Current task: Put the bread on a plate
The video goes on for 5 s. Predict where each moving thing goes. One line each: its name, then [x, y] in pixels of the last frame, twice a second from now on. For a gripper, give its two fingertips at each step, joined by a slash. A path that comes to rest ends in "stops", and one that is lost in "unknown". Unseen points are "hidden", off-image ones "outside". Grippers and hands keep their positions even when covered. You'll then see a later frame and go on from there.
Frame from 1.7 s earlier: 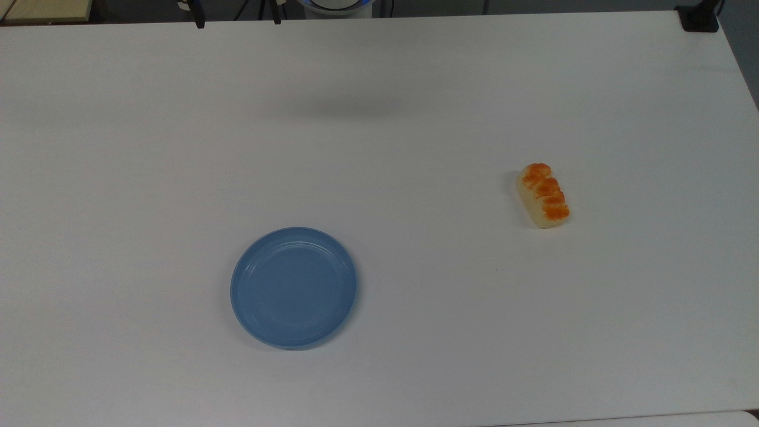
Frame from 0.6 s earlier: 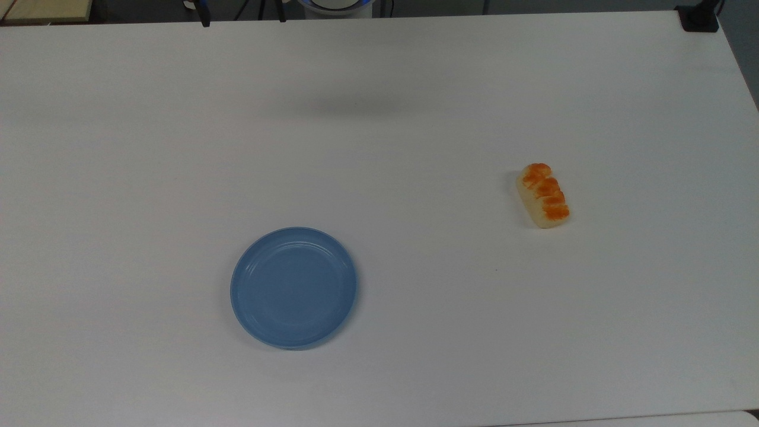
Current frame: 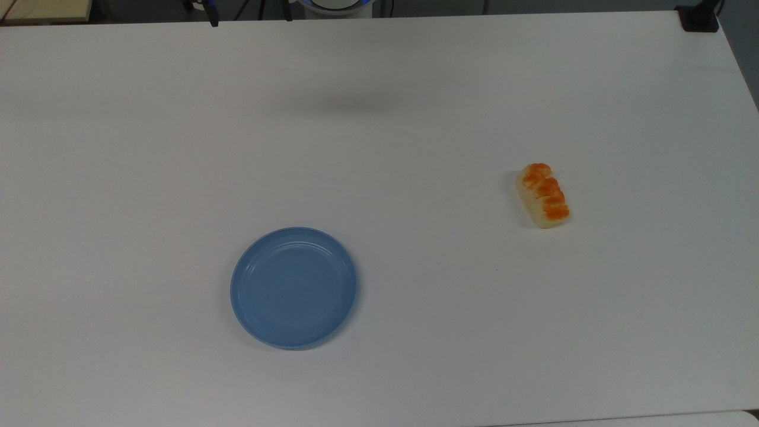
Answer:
black two-finger gripper: [215, 25]/[289, 20] [213, 24]/[288, 20] [218, 25]/[293, 22] [290, 49]/[363, 48] [395, 94]/[463, 90] [460, 124]/[522, 116] [505, 160]/[562, 152] [518, 177]/[572, 169] [518, 184]/[567, 176] [522, 187]/[558, 181] [515, 187]/[540, 181]

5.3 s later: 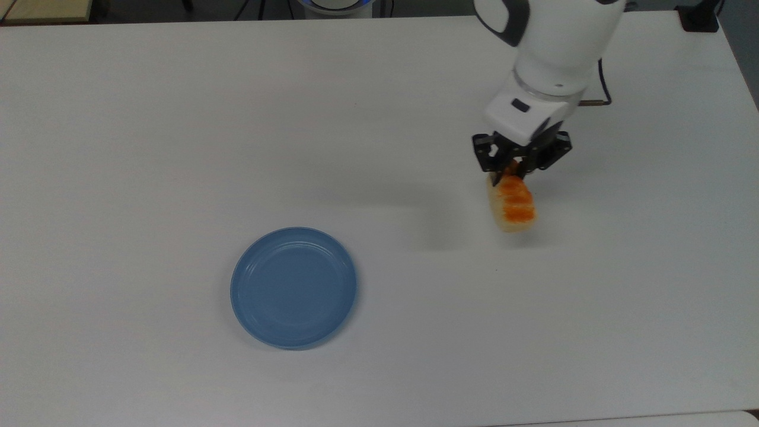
golden bread roll: [511, 197] [403, 182] [333, 200] [312, 243] [308, 274] [308, 282] stops
black two-finger gripper: [495, 184]/[522, 179] [387, 167]/[415, 167] [320, 184]/[349, 184] [300, 226]/[329, 226] [296, 258]/[325, 258] [293, 265]/[327, 269] [276, 262]/[332, 272] [257, 216]/[323, 229] [231, 44]/[308, 62] outside [237, 14]/[313, 19]

